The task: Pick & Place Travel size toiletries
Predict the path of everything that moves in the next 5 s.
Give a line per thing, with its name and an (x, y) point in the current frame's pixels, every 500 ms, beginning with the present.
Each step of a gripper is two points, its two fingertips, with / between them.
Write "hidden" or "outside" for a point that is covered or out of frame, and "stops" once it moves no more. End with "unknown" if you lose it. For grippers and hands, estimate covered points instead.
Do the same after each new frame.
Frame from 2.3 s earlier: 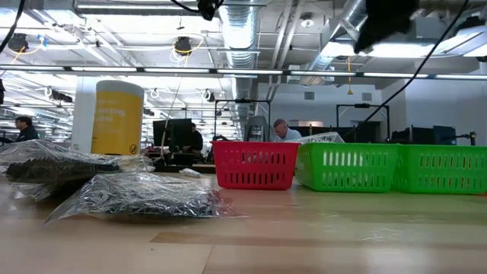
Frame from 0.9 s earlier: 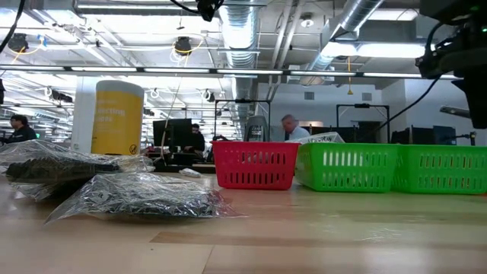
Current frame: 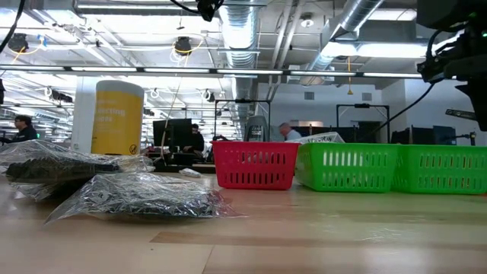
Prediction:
robot's right gripper: outside (484, 133)/(485, 133) (479, 133)/(483, 133) (465, 115)/(465, 119) outside outside outside outside outside outside outside

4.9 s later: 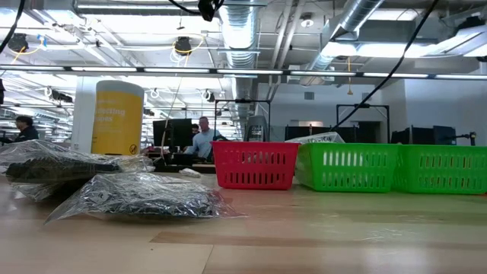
small clear toiletry packet: hidden hidden hidden hidden hidden hidden hidden (468, 108) (463, 112) (460, 114) hidden
robot's right gripper: outside outside outside outside outside outside outside outside (465, 118)/(464, 118) stops

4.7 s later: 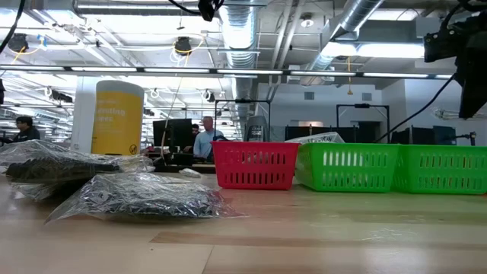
robot's left gripper: outside outside outside outside (234, 77)/(234, 77) (223, 119)/(224, 119) (219, 132)/(220, 132) (217, 138)/(217, 138) (213, 144)/(216, 145) (206, 164)/(206, 167) (198, 158)/(197, 163)
robot's right gripper: (462, 119)/(461, 120) (461, 118)/(460, 120) (461, 118)/(458, 119) (435, 103)/(432, 107) (381, 71)/(378, 77) (378, 73)/(375, 79) (378, 73)/(375, 78) (377, 85)/(375, 89) (375, 100)/(372, 102) stops

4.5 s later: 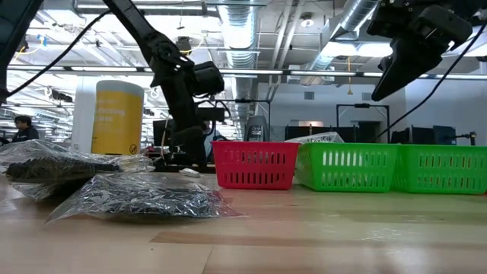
clear packet of white items: (189, 173) (189, 173) (189, 173) (189, 173) (188, 173) (184, 173) (189, 145) (213, 96) (247, 36) hidden hidden
robot's left gripper: (206, 164)/(206, 167) (198, 158)/(197, 163) (194, 163)/(191, 167) (196, 170)/(193, 174) (190, 175)/(188, 179) (188, 177)/(188, 178) (200, 146)/(201, 146) (223, 91)/(224, 90) (256, 33)/(257, 31) outside outside
robot's right gripper: (375, 98)/(371, 101) (373, 97)/(370, 100) (372, 96)/(369, 99) (372, 96)/(369, 99) (373, 97)/(369, 99) (373, 97)/(369, 99) (372, 96)/(369, 99) (363, 87)/(360, 90) (344, 63)/(342, 68) (331, 13)/(328, 22) outside/(316, 4)

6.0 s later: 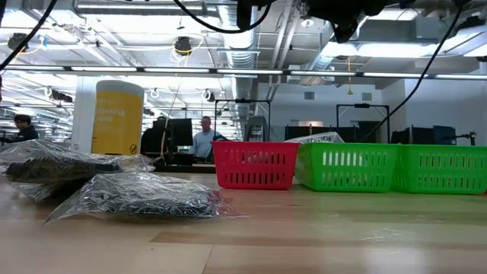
clear packet of white items: (304, 5) (327, 11) (350, 17) (373, 23) (427, 61) (463, 84) (478, 93) hidden hidden (482, 135) hidden
robot's right gripper: outside/(296, 5) outside/(297, 2) outside (370, 33)/(367, 38) (432, 80)/(430, 83) (485, 110)/(484, 112) outside outside outside outside outside

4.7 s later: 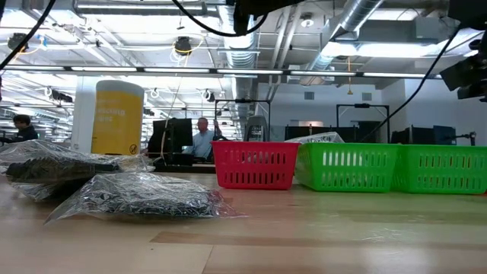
clear bag of thin black items: (143, 197) (143, 197) (143, 197) (143, 197) (143, 197) (143, 197) (143, 197) (145, 197) (167, 201) (185, 205) (203, 206)
clear bag of black combs: (61, 164) (61, 164) (61, 164) (61, 164) (61, 164) (61, 164) (61, 164) (55, 160) (46, 158) (44, 168) (43, 187)
clear bag with rounded dark item: (103, 175) (103, 175) (103, 175) (103, 175) (103, 175) (103, 175) (103, 175) (102, 176) (107, 175) (112, 167) (121, 125)
robot's left gripper: outside (291, 2)/outside (227, 85)/(227, 75) (184, 125)/(185, 122) (145, 134)/(148, 122) (136, 156)/(141, 141) (131, 165)/(135, 153) (126, 184)/(131, 173) (114, 182)/(113, 176) (115, 168)/(115, 168) (141, 98)/(141, 98)
robot's right gripper: outside outside outside outside/(480, 105) outside stops

